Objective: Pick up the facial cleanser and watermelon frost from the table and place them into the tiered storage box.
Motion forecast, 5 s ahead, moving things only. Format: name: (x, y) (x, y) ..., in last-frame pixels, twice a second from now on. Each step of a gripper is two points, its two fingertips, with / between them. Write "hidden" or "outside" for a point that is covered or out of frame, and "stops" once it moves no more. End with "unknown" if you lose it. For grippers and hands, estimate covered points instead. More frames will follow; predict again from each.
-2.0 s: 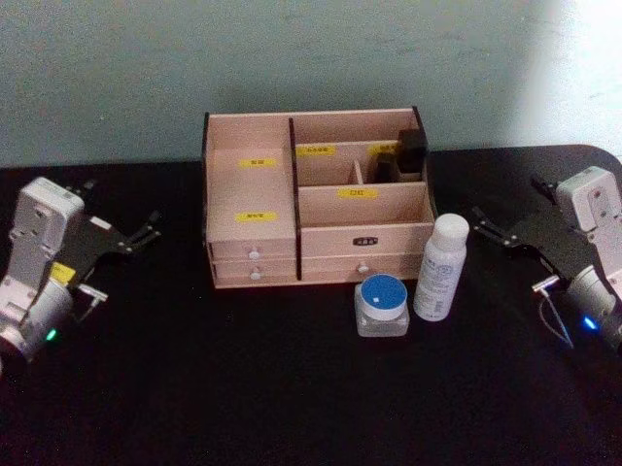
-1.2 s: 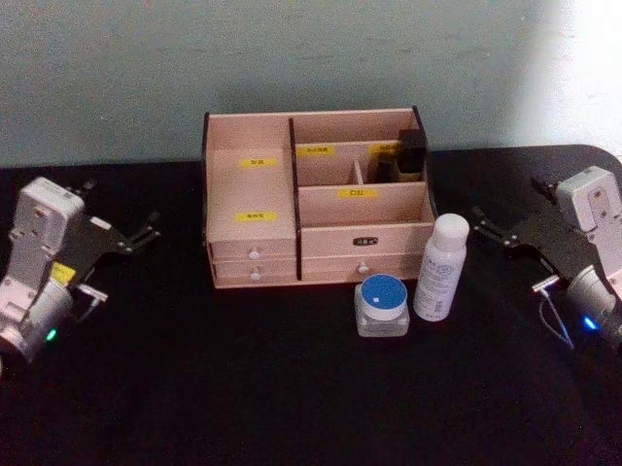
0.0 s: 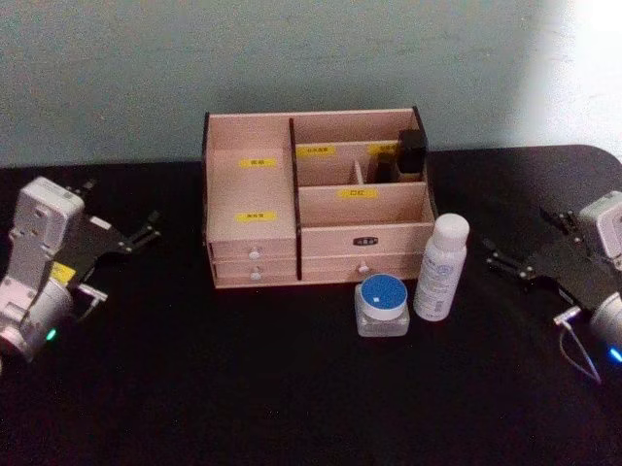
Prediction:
white spray bottle: (440, 269) (440, 269) (440, 269) (440, 269) (440, 269) (440, 269) (441, 269) (426, 213) (411, 158) (384, 114) (354, 122)
robot's right gripper: (489, 239)/(544, 206) (467, 293)/(516, 255) (433, 288)/(481, 255) (419, 264)/(468, 236) (413, 262)/(462, 234) (420, 257)/(453, 237) (423, 256)/(452, 239) (442, 219)/(472, 199) (414, 142)/(444, 122) (363, 101)/(392, 84) (335, 109)/(362, 94)

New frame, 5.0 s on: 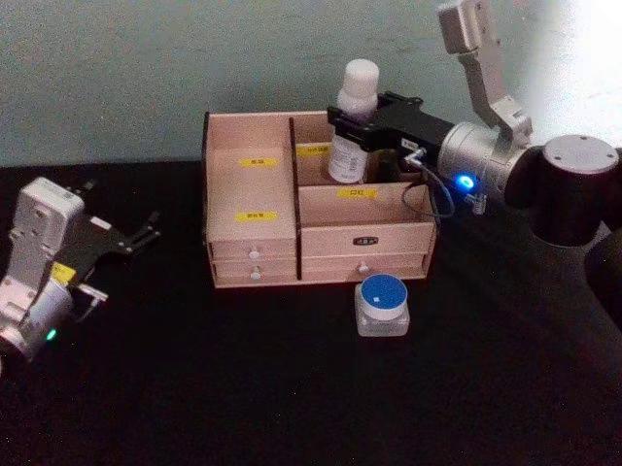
white spray bottle: (354, 122) (343, 122) (341, 134) (339, 148) (338, 157) (338, 159) stops
robot's right gripper: (335, 109)/(362, 94) (323, 111)/(350, 95) (321, 120)/(348, 104) (319, 138)/(346, 123) (318, 147)/(345, 131) (315, 148)/(348, 129) (311, 152)/(354, 126) (319, 142)/(364, 114) (347, 178)/(391, 144) (375, 259)/(412, 218) (385, 309)/(419, 265)

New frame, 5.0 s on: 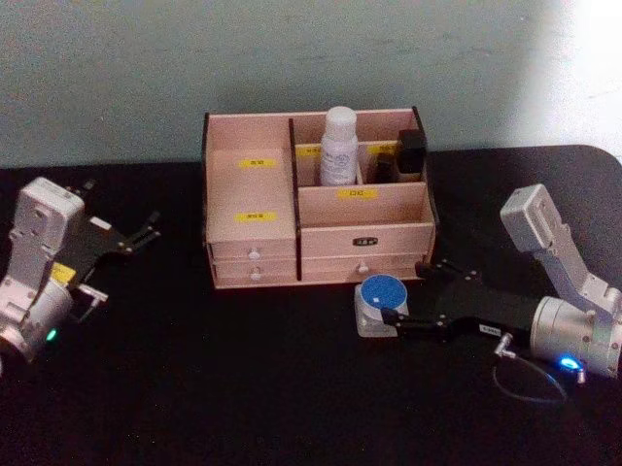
clear jar with blue lid: (382, 307) (382, 307) (382, 307) (382, 307) (382, 307) (382, 307) (382, 307) (380, 308) (378, 299) (367, 252) (329, 206)
robot's right gripper: (385, 309)/(419, 265) (387, 318)/(421, 275) (380, 314)/(414, 273) (371, 313)/(405, 272) (367, 313)/(400, 273) (365, 312)/(399, 272) (367, 309)/(396, 274) (369, 306)/(393, 277) (370, 300)/(394, 270) (361, 253)/(386, 221) (321, 201)/(347, 171)

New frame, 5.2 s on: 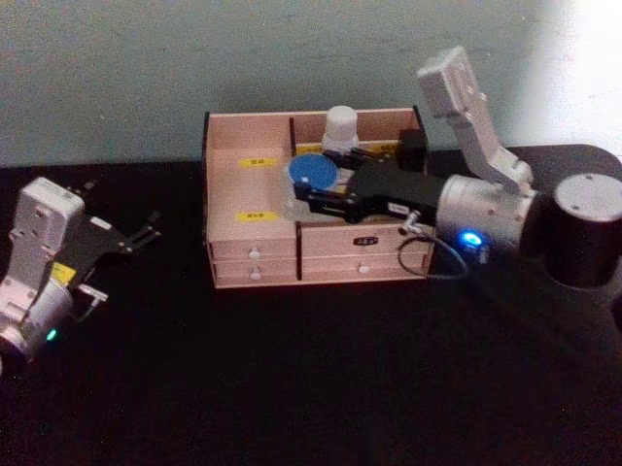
clear jar with blue lid: (311, 189) (275, 171) (255, 167) (254, 177) stops
robot's right gripper: (296, 181)/(323, 152) (252, 157)/(279, 131) (240, 158)/(267, 135) (240, 170)/(266, 146) (240, 171)/(266, 147) (235, 176)/(272, 143) (234, 160)/(272, 126) (263, 95)/(307, 60) (394, 84)/(447, 61) (457, 138)/(513, 123) (462, 172)/(516, 160)

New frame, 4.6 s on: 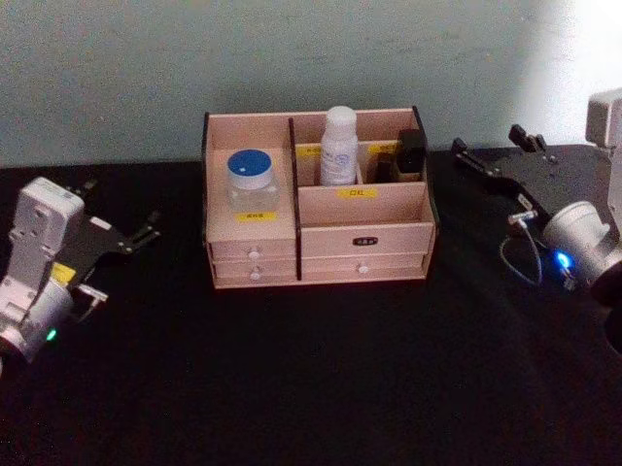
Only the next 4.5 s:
robot's right gripper: (460, 143)/(516, 130) (458, 181)/(512, 169) (454, 189)/(507, 176) stops

